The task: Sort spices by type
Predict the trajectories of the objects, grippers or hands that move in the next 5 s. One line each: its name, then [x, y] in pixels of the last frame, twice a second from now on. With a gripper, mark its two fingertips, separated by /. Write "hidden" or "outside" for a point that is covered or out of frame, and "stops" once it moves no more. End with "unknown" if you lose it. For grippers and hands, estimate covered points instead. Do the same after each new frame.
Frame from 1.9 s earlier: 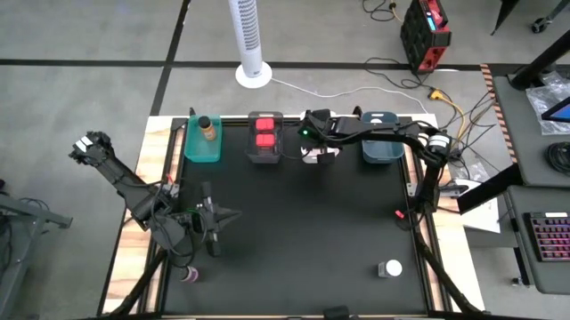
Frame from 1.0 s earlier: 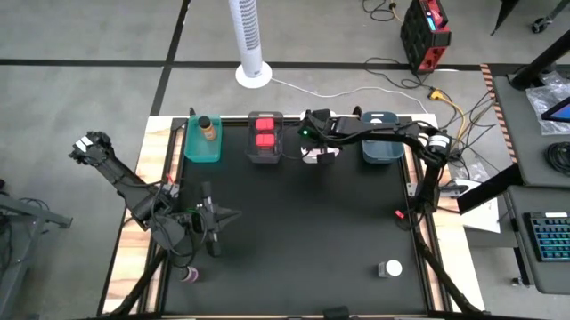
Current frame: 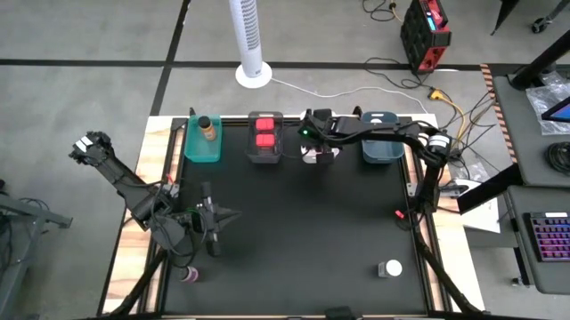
right gripper: [317, 148]/[315, 132] [319, 146]/[316, 129] [322, 147]/[319, 129] [336, 167]/[332, 147] [357, 222]/[348, 202] [384, 266]/[370, 250] [397, 273]/[379, 259] [400, 276]/[380, 262] [398, 276]/[380, 261] [397, 275]/[382, 262] [391, 272]/[380, 260]

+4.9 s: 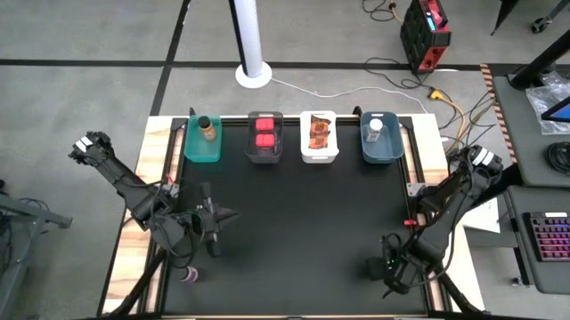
white-capped spice bottle: hidden [363, 250] [343, 225] [326, 197] [322, 194] [316, 200] [312, 203] [311, 206] [311, 211] [306, 227] [302, 243]
left gripper: [241, 212]/[241, 214] [241, 212]/[241, 214] [248, 212]/[250, 221] [262, 210]/[269, 226] [276, 210]/[287, 228] [286, 205]/[297, 226] [295, 198]/[302, 219] [303, 199]/[307, 216] [308, 204]/[310, 216] [306, 220]/[303, 231] [303, 236]/[297, 246]
right gripper: [395, 275]/[384, 263] [376, 262]/[365, 250] [346, 232]/[339, 219] [330, 205]/[326, 190] [326, 202]/[325, 187] [320, 207]/[321, 193] [317, 210]/[318, 197] [317, 214]/[317, 197] [318, 220]/[317, 197] [313, 231]/[311, 209] [309, 242]/[305, 222]

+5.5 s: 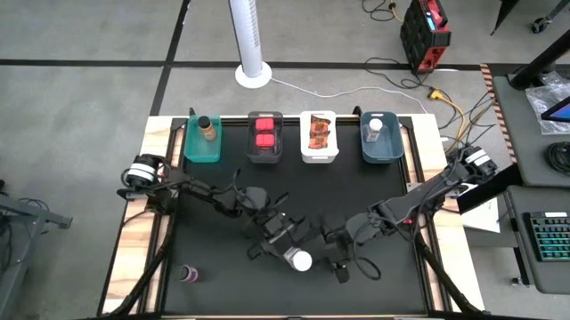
white-capped spice bottle: [297, 259] [300, 256] [302, 253] [303, 252] [304, 252] [319, 234] [321, 228] stops
left gripper: [301, 252]/[290, 261] [304, 250]/[293, 259] [306, 247]/[295, 256] [308, 245]/[297, 255] [309, 241]/[294, 254] [307, 219]/[297, 236] [295, 218]/[292, 241] [304, 213]/[302, 236] [317, 212]/[315, 236] [320, 216]/[319, 233] [321, 217]/[320, 233]
right gripper: [305, 252]/[298, 234] [305, 254]/[299, 236] [305, 256]/[300, 238] [305, 258]/[300, 241] [307, 257]/[303, 242] [317, 241]/[316, 227] [319, 236]/[319, 220] [318, 231]/[318, 215] [318, 231]/[318, 216] [318, 232]/[318, 215] [319, 236]/[319, 213]

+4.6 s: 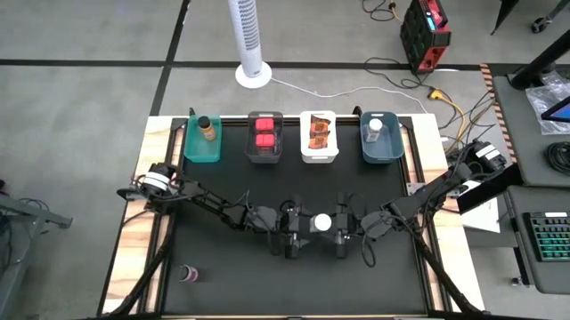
white-capped spice bottle: [321, 223] [321, 224] [320, 224] [320, 223] [322, 221] [347, 186] hidden hidden hidden hidden hidden
left gripper: [321, 217]/[320, 232] [321, 218]/[320, 233] [320, 217]/[319, 233] [320, 216]/[319, 233] [317, 212]/[316, 237] [313, 211]/[313, 238] stops
right gripper: [318, 232]/[318, 215] [319, 236]/[319, 212] [320, 235]/[319, 213] [320, 231]/[319, 215] [322, 229]/[321, 214] [347, 194]/[346, 179] [373, 148]/[372, 134] stops

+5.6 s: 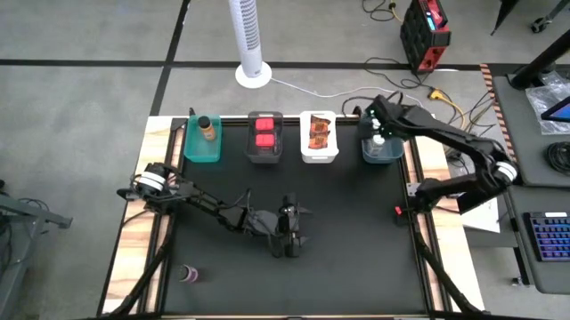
purple-labelled spice jar: [188, 274] [188, 274] [188, 274] [188, 274] [188, 274] [188, 274] [188, 274] hidden hidden [230, 207] hidden
left gripper: [313, 212]/[312, 238] [311, 216]/[309, 244] [265, 240]/[257, 264] [221, 256]/[207, 277] [195, 266]/[176, 285] [196, 267]/[174, 283] [196, 269]/[173, 281] [194, 271]/[175, 280] [191, 272]/[176, 279] [219, 221]/[213, 233] [224, 159]/[231, 172]
right gripper: [373, 149]/[371, 126] [361, 160]/[362, 136] [341, 194]/[343, 170] [331, 198]/[333, 174] [324, 200]/[326, 177] [322, 199]/[325, 176] [321, 198]/[324, 176] [321, 198]/[324, 176] [321, 198]/[324, 176] [324, 201]/[327, 179] [330, 206]/[333, 184]

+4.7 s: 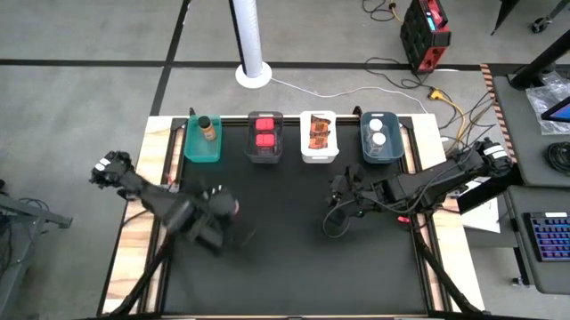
purple-labelled spice jar: [230, 207] hidden hidden hidden [208, 139] [208, 141] [208, 142] [208, 141] hidden hidden [207, 140]
left gripper: [231, 200]/[227, 215] [216, 150]/[224, 161] [200, 132]/[212, 140] [201, 132]/[214, 140] [201, 135]/[214, 142] [201, 136]/[215, 143] [200, 136]/[217, 145] [209, 137]/[225, 152] [236, 144]/[239, 167] [250, 151]/[250, 172] [258, 156]/[258, 173]
right gripper: [326, 202]/[329, 180] [330, 206]/[333, 184] [330, 206]/[333, 184] [330, 206]/[333, 184] [330, 206]/[333, 184] [330, 206]/[333, 184] [330, 206]/[333, 184] [327, 208]/[330, 186] [320, 213]/[323, 190] [327, 201]/[328, 181] [336, 188]/[334, 171]

